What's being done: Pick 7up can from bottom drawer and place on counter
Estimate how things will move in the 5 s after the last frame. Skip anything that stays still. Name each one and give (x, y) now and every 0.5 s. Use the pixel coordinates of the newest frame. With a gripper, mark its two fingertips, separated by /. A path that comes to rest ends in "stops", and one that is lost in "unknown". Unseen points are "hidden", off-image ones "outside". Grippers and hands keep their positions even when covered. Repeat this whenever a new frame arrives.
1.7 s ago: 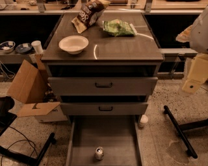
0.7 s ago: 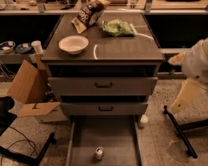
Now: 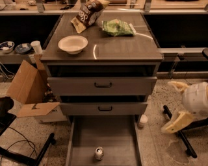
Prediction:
robot gripper: (168, 83)/(162, 131) (163, 89)/(156, 132) (160, 92)/(152, 133) (153, 98)/(145, 136) (138, 108)/(127, 142) (130, 112)/(120, 144) (126, 117)/(116, 148) (125, 118)/(115, 148) (117, 121)/(108, 151) (109, 123)/(101, 154) (103, 127)/(96, 156)

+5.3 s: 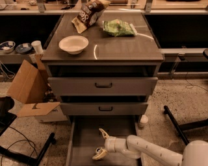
silver 7up can: (99, 153) (99, 153) (99, 153) (99, 153) (98, 154) (98, 154) (100, 152) (107, 155) (111, 148) (113, 137) (113, 124)
robot gripper: (99, 129)/(93, 159) (100, 134)/(94, 163) (100, 138)/(94, 165) (98, 139)/(93, 163) (95, 144)/(91, 158) (94, 147)/(92, 158) (96, 145)/(94, 156) (101, 147)/(99, 159) (104, 140)/(102, 153) (105, 127)/(103, 142) (106, 113)/(103, 127)

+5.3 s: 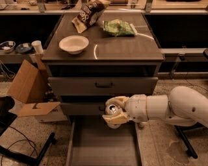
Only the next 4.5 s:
silver 7up can: (113, 116) (132, 93) (150, 70) (164, 48) (165, 35) (157, 32) (147, 33) (135, 37) (130, 38) (129, 39)
robot gripper: (106, 103)/(103, 117) (127, 78)/(122, 90) (147, 53)/(140, 64) (163, 32)/(155, 40) (165, 21)/(157, 26) (156, 19)/(149, 24) (147, 20)/(140, 25) (134, 24)/(127, 29) (129, 25)/(122, 31) (128, 24)/(118, 34)

